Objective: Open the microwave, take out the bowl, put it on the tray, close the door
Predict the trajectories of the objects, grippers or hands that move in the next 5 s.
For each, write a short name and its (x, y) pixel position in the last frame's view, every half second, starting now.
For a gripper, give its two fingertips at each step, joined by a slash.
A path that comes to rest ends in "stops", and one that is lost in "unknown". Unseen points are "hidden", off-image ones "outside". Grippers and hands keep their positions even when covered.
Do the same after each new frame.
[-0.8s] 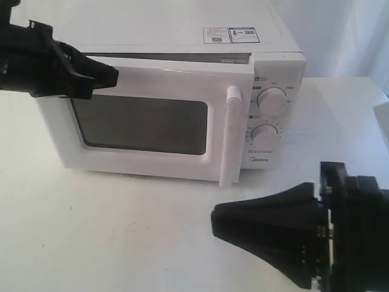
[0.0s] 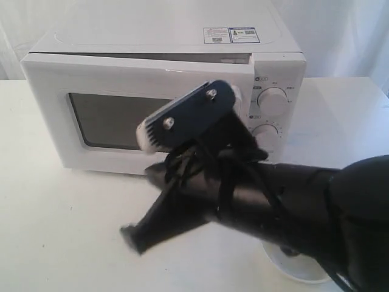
robot's right gripper: (151, 177)/(151, 177) (186, 120)/(186, 120) (192, 86)/(192, 86) (190, 82)/(190, 82) (207, 86)/(207, 86) (279, 129)/(279, 129) stops

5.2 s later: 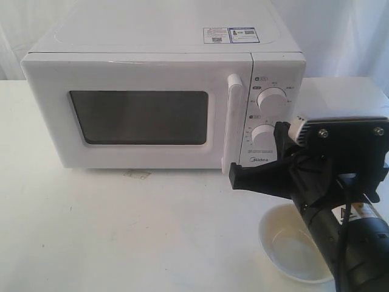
robot's right gripper: (279, 129)/(280, 129) (279, 129)/(280, 129) (276, 125)/(276, 125) (388, 150)/(388, 150) outside outside outside outside stops

